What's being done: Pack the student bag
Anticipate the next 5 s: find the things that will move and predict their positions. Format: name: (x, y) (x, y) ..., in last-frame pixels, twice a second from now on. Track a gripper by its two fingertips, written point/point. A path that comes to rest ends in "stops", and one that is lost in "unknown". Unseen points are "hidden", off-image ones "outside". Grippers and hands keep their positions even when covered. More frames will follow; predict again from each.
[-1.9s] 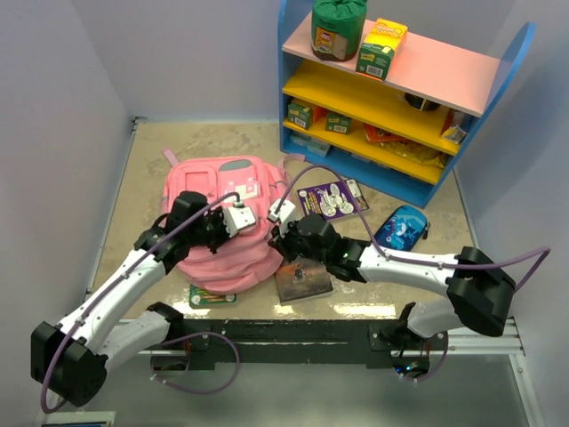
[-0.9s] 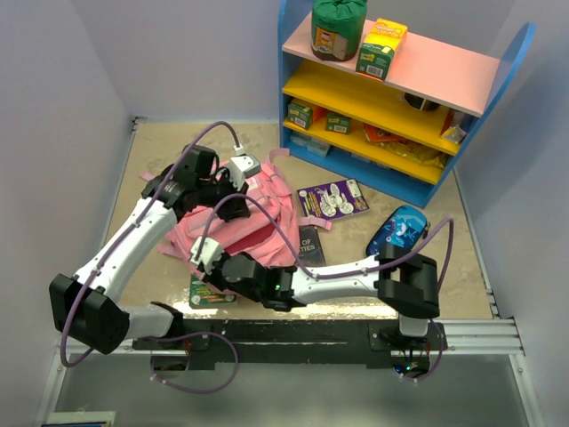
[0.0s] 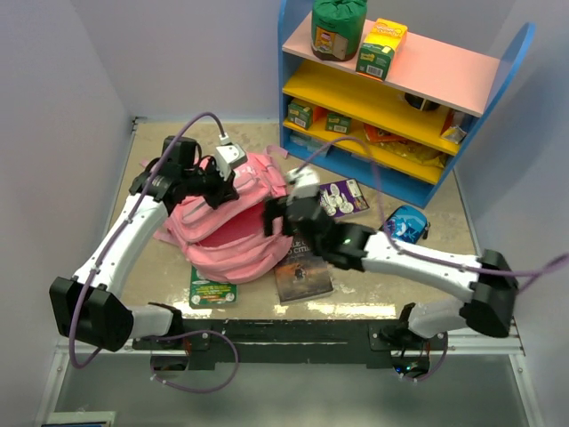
blue pencil case: (397, 234) (395, 239) (394, 240) (391, 236) (387, 229) (372, 223) (306, 213) (266, 235) (245, 228) (242, 223) (242, 222)
robot's right gripper: (262, 216)/(293, 208) (380, 216)/(407, 234) (394, 223)/(415, 245) (389, 224)/(409, 246) (381, 223)/(395, 238) (378, 219)/(383, 224) (302, 211)/(307, 213) (262, 234)/(266, 236) (239, 220)/(243, 223) (223, 193)/(239, 203) (250, 208)/(262, 209)

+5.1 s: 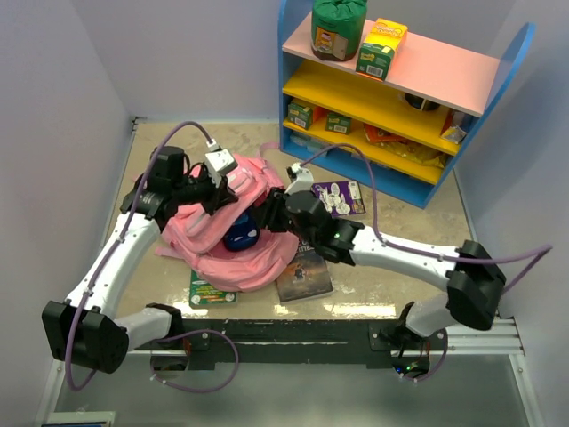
pink backpack: (229, 221) (227, 216) (226, 212) (226, 212) (234, 211) (241, 212) (243, 213) (244, 211) (245, 210) (245, 211) (240, 213)
blue pencil case: (242, 222) (241, 218) (241, 214) (243, 214) (250, 216) (256, 220) (256, 221) (259, 219) (260, 218) hidden hidden
robot's left gripper: (237, 196)/(238, 196) (232, 186)/(232, 187) (236, 195)/(236, 196) (243, 194)/(243, 194) (248, 192)/(248, 193) (261, 196)/(261, 196) (261, 195)/(261, 195) (260, 193)/(260, 193) (260, 193)/(260, 194) (260, 200)/(260, 200) (259, 206)/(259, 207)
robot's right gripper: (251, 213)/(261, 213) (251, 260)/(256, 258) (266, 236)/(266, 236) (233, 250)/(255, 243) (205, 273)/(227, 263) (212, 270)/(229, 263) (209, 262)/(222, 258) (221, 253)/(222, 252) (232, 257)/(232, 257) (253, 260)/(253, 260) (267, 258)/(267, 258)

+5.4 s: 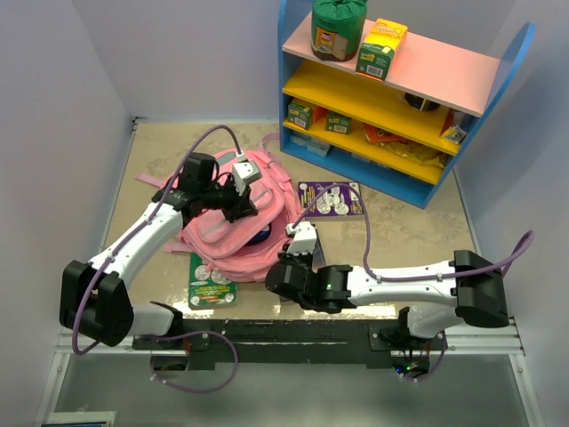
pink backpack: (236, 214) (240, 211) (244, 211) (246, 210) (248, 209) (249, 209) (252, 209) (256, 209) stops
blue pencil case: (251, 223) hidden (260, 222) (261, 222) (262, 222) (264, 221) hidden hidden hidden hidden hidden
robot's left gripper: (257, 211)/(257, 211) (262, 201)/(263, 201) (272, 208)/(273, 208) (272, 204)/(272, 205) (271, 202)/(272, 202) (271, 203)/(272, 203) (254, 190)/(264, 201) (245, 232)/(245, 241) (244, 241)/(240, 255) (248, 232)/(247, 244) (251, 245)/(251, 246)
robot's right gripper: (283, 259)/(283, 259) (247, 255)/(269, 251) (215, 266)/(232, 261) (204, 264)/(221, 260) (217, 258)/(232, 257) (231, 255)/(231, 255) (250, 256)/(250, 256) (251, 258)/(251, 258) (251, 264)/(251, 264) stops

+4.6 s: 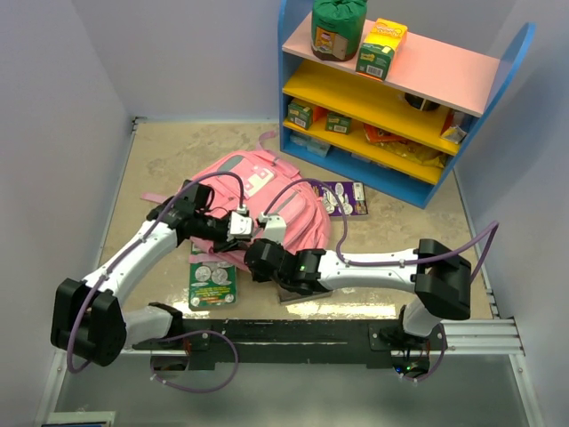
pink backpack: (256, 212) (255, 213) (254, 214) (249, 216) (244, 215) (244, 214) (243, 214) (243, 214) (244, 217) (245, 223) (240, 228)
robot's left gripper: (251, 241)/(250, 248) (252, 244)/(251, 244) (245, 240)/(245, 241) (235, 238)/(235, 239) (187, 217)/(187, 217) (245, 207)/(250, 226) (273, 215)/(279, 233) (274, 214)/(280, 231) (272, 227)/(272, 227) (265, 228)/(265, 229) (254, 227)/(254, 227)
robot's right gripper: (252, 265)/(252, 265) (259, 266)/(259, 266) (278, 262)/(278, 262) (295, 246)/(295, 246) (302, 235)/(303, 235) (300, 233)/(300, 233) (299, 234)/(299, 234) (298, 234)/(298, 234) (300, 234)/(300, 234) (302, 216)/(302, 216) (287, 203)/(287, 203)

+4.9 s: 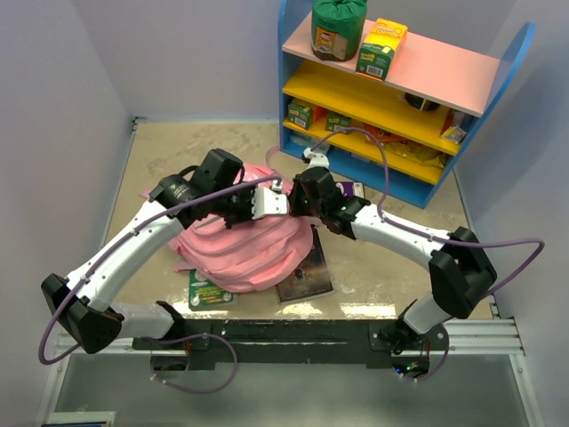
pink backpack: (241, 226) (235, 234) (235, 237) (234, 230) (232, 233) (233, 235) (233, 236) (233, 236) (233, 236) (233, 235) (233, 229)
robot's left gripper: (258, 218)/(258, 219) (247, 242)/(247, 242) (246, 244)/(246, 245) (238, 232)/(238, 233) (233, 230)/(233, 231) (233, 235)/(233, 236) (234, 235)/(234, 236) (234, 235)/(234, 236) (234, 235)/(234, 236) (235, 234)/(235, 235) (238, 224)/(238, 225)
robot's right gripper: (290, 200)/(290, 200) (282, 209)/(282, 209) (280, 203)/(283, 203) (304, 195)/(331, 196) (298, 231)/(314, 225) (286, 238)/(297, 228) (291, 251)/(299, 243) (288, 254)/(298, 245) (285, 252)/(288, 247) (288, 256)/(288, 256) (282, 276)/(282, 276)

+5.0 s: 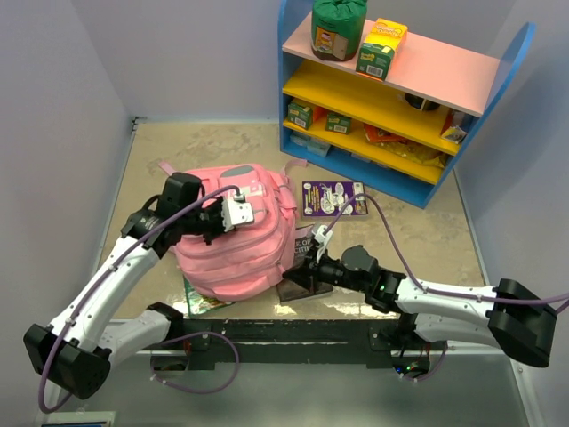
pink backpack: (233, 230) (236, 225) (238, 221) (238, 217) (237, 215) (227, 216) (218, 214) (216, 212) (211, 210) (208, 209) (206, 210)
dark paperback book: (300, 264) (300, 264) (300, 264) (300, 264) (300, 264) (300, 264) (300, 264) (285, 254) (305, 257) (317, 252) (288, 237)
robot's left gripper: (238, 225)/(238, 226) (246, 219)/(246, 219) (253, 210)/(253, 211) (255, 197)/(256, 197) (250, 190)/(251, 190) (232, 187)/(232, 187) (222, 189)/(222, 190) (221, 190)/(222, 190) (219, 189)/(219, 189) stops
robot's right gripper: (283, 275)/(283, 275) (261, 282)/(261, 282) (229, 287)/(229, 287) (200, 271)/(200, 271) (198, 277)/(220, 255) (300, 252)/(330, 252) (305, 269)/(335, 271) (306, 260)/(306, 260) (320, 259)/(320, 259) (312, 232)/(312, 232) (279, 203)/(279, 203)

